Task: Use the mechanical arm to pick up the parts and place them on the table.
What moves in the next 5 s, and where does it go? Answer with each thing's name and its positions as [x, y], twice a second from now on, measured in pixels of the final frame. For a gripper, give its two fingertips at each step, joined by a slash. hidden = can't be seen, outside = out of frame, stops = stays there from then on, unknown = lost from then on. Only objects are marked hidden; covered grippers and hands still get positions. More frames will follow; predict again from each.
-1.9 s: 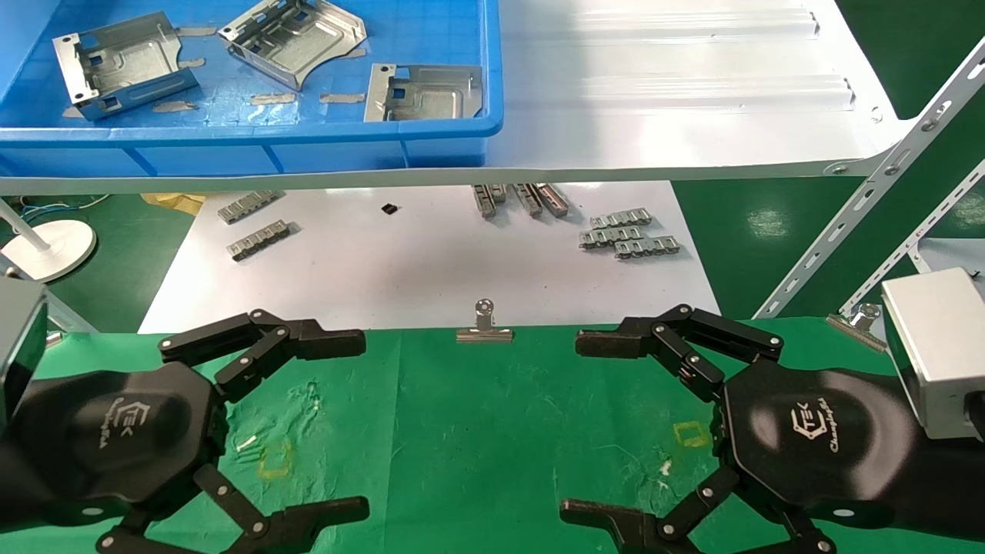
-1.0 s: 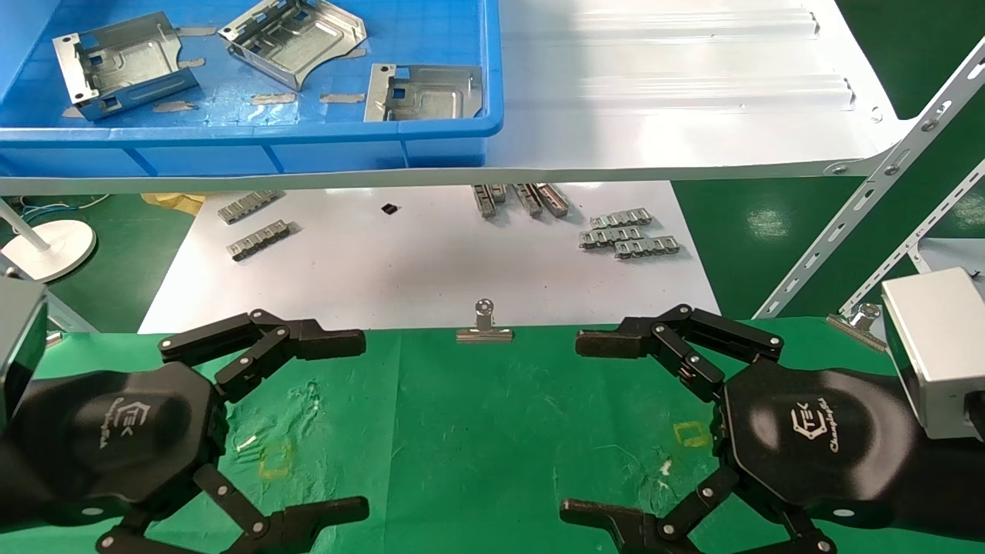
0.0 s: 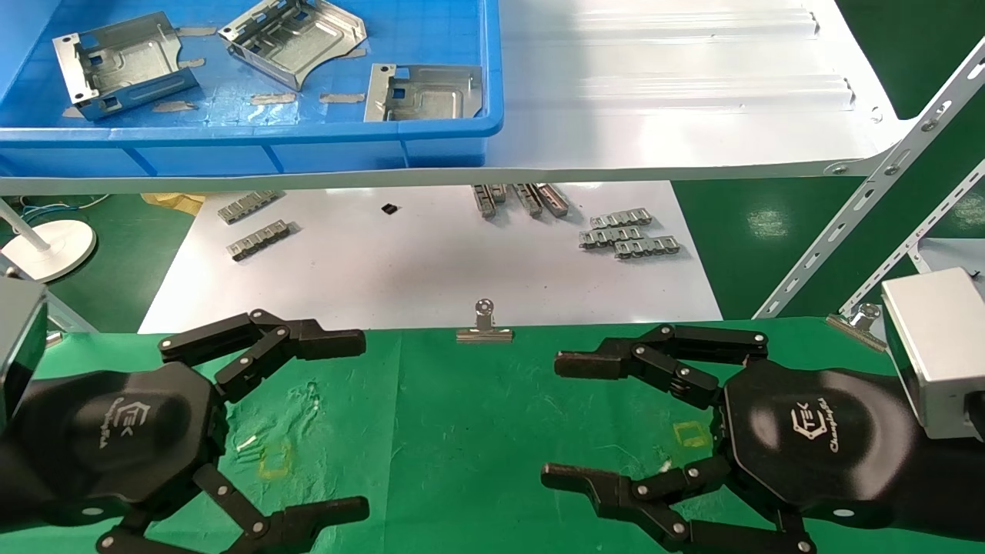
silver sheet-metal bracket: [292, 38] [292, 38] [292, 38] [292, 38] [292, 38] [292, 38] [292, 38] [292, 38] [295, 35] [305, 21] [315, 7]
left gripper: [365, 342]/[368, 508] [365, 342]/[368, 508] [365, 342]/[368, 508] [365, 342]/[368, 508] [365, 342]/[368, 508] [347, 157]/[353, 255] [330, 0]/[340, 29] [306, 0]/[314, 8] [306, 2]/[312, 17] outside outside
right gripper: [556, 363]/[542, 475] [544, 390]/[538, 439] [542, 406]/[540, 422] [542, 408]/[540, 420] [542, 408]/[540, 420] [542, 408]/[540, 420] [542, 408]/[540, 420] [542, 406]/[540, 422] [545, 395]/[541, 436] [558, 374]/[548, 465] [570, 353]/[556, 494]

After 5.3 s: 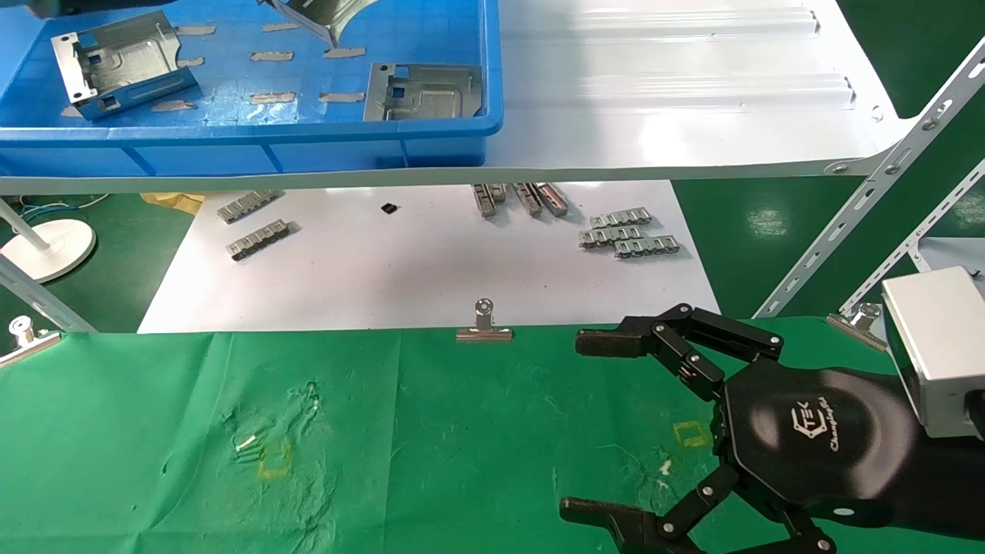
silver sheet-metal bracket: [320, 0] [348, 174] [292, 435] [257, 436] [251, 459] [262, 461] stops
left gripper: outside [369, 114]/[374, 125] [329, 396]/[329, 403] [290, 395]/[290, 401] [287, 417]/[287, 423] [300, 385]/[301, 412] [306, 358]/[317, 417] [300, 345]/[318, 425] [305, 331]/[324, 419] [320, 320]/[338, 422] [336, 315]/[351, 434]

